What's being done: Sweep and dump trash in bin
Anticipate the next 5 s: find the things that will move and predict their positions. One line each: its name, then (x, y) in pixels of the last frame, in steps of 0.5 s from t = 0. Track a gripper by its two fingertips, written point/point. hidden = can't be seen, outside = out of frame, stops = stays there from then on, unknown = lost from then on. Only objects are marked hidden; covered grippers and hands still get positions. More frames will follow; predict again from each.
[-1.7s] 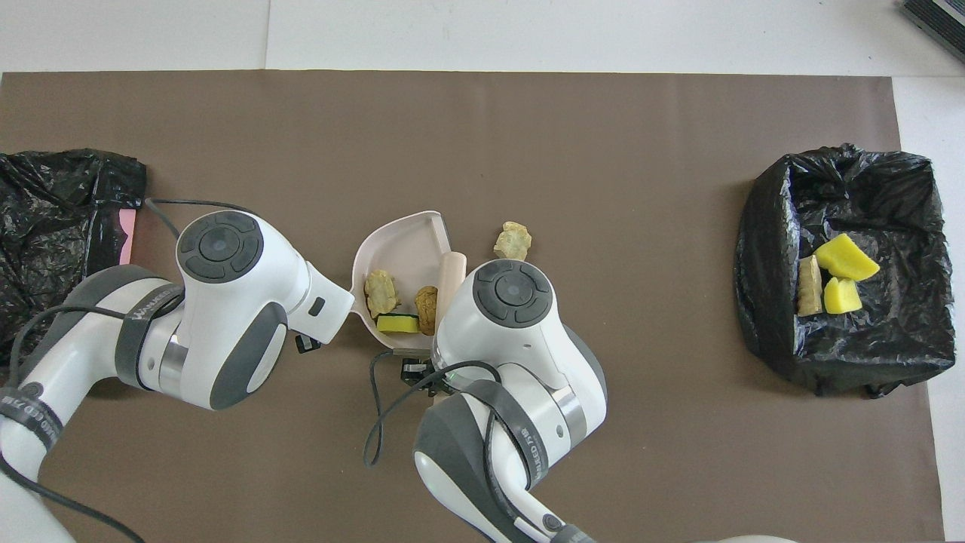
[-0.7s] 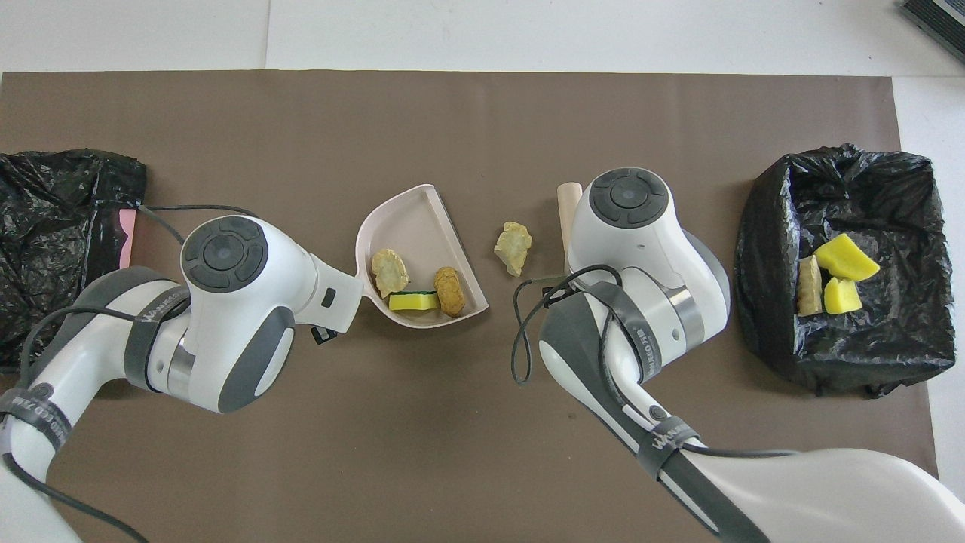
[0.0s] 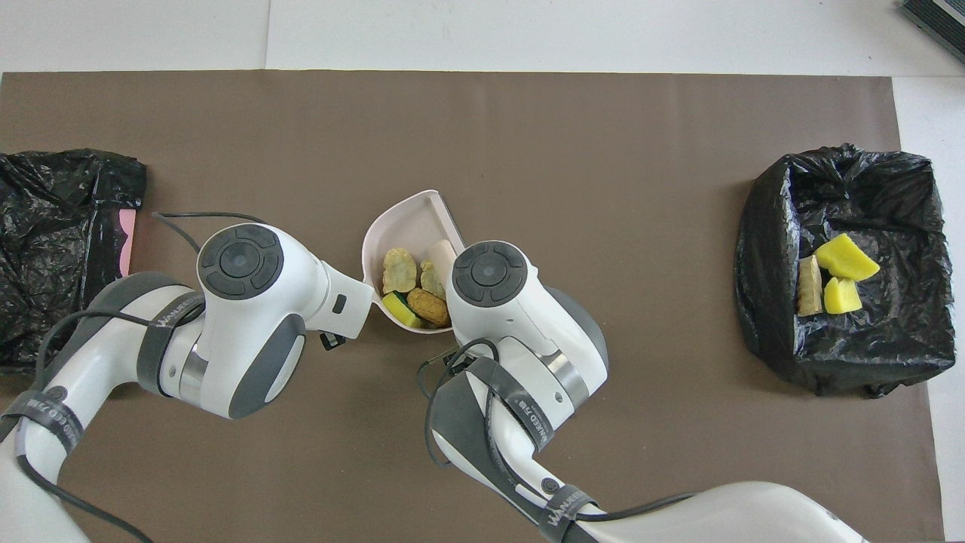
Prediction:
pale pink dustpan: (413, 268) (406, 262) (388, 242) (330, 209) (210, 184) (77, 189) (0, 217) (0, 258) (0, 289) (0, 297) hidden
beige hand brush: (469, 333) (519, 315) (538, 326) (500, 382) (451, 432) (437, 445) stops
pale yellow dumpling: (400, 270) (392, 264) (371, 246) (310, 215) (191, 191) (119, 183) hidden hidden (11, 261) (25, 257) (35, 254)
pale yellow dumpling: (433, 279) (441, 271) (432, 248) (377, 202) (266, 156) (123, 144) (29, 157) hidden (66, 271) stops
brown nugget: (428, 306) (427, 297) (415, 274) (365, 233) (257, 194) (118, 184) (26, 196) hidden (0, 306) (3, 295) (29, 294)
yellow and green sponge piece: (401, 309) (398, 302) (384, 284) (335, 250) (230, 222) (94, 219) (5, 232) hidden hidden hidden (8, 294)
robot's left gripper: (336, 316)/(328, 299) (331, 315)/(323, 299) (320, 307)/(309, 292) (266, 283)/(250, 270) (160, 277)/(138, 268) (20, 292)/outside outside outside outside outside outside
robot's right gripper: (500, 358)/(485, 365) (537, 345)/(521, 350) (576, 355)/(559, 361) (520, 432)/(502, 435) (464, 484)/(446, 485) (444, 488)/(428, 489) (457, 482)/(425, 485) (503, 442)/(438, 447) (602, 358)/(530, 376) (700, 303)/(626, 325) (757, 283)/(680, 299)

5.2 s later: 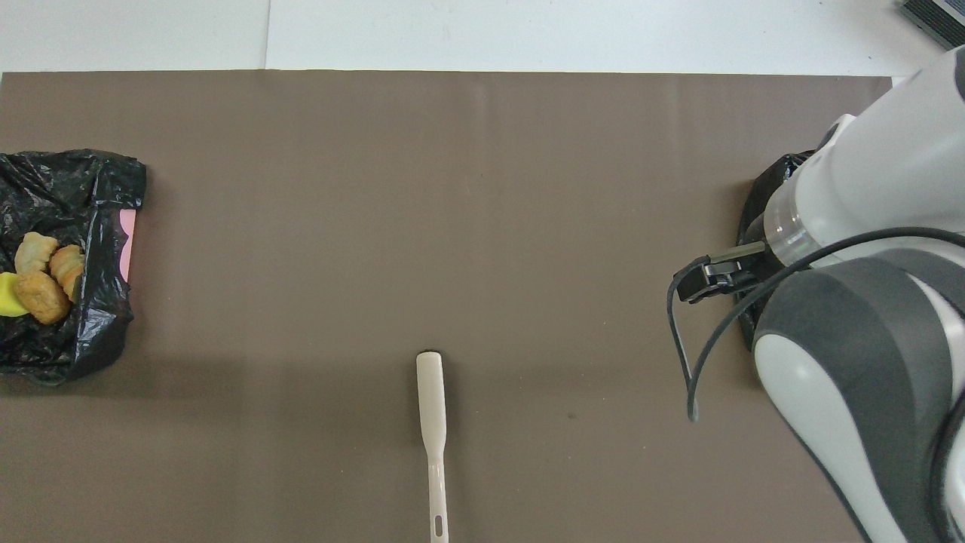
pale pink dustpan: hidden hidden (8, 139) (97, 99) (279, 152) (433, 198) (449, 205) (446, 210) (442, 216) stops
robot's left gripper: outside outside outside (50, 207)/(21, 196) (283, 241)/(261, 240) (433, 274)/(415, 274) (450, 283)/(431, 282) (449, 288)/(431, 287) (454, 286)/(427, 287) (459, 279)/(404, 281) (377, 247)/(317, 252)
robot's right gripper: (772, 277)/(693, 292) (866, 252)/(785, 268) (937, 247)/(853, 250) (939, 255)/(855, 248) (950, 252)/(866, 244) (956, 253)/(872, 243) (947, 252)/(863, 244) stops

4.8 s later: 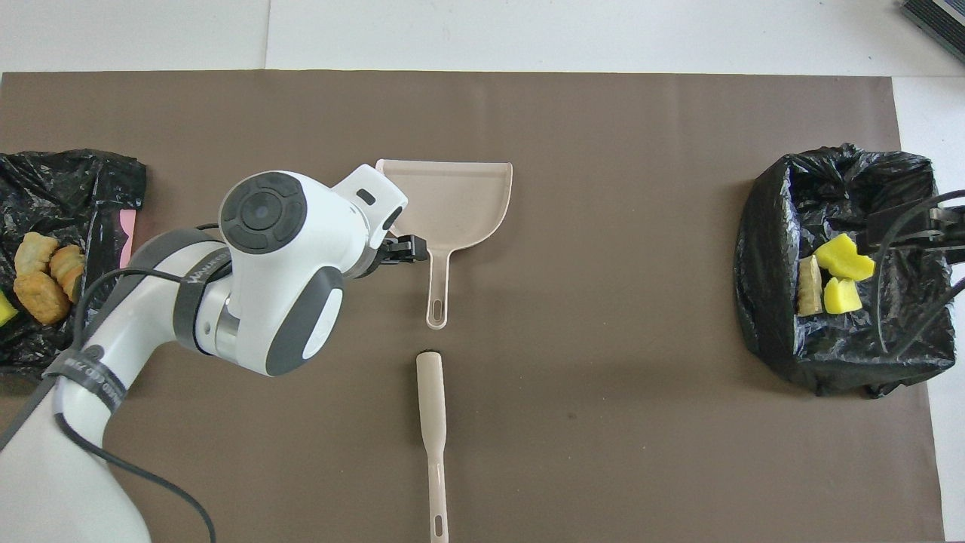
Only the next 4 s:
robot's left gripper: (411, 254)/(353, 260) (286, 258)/(221, 260) (167, 277)/(98, 279) (87, 273)/(16, 279) outside (14, 273)/outside (30, 269)/outside (58, 257)/outside (58, 261)/outside

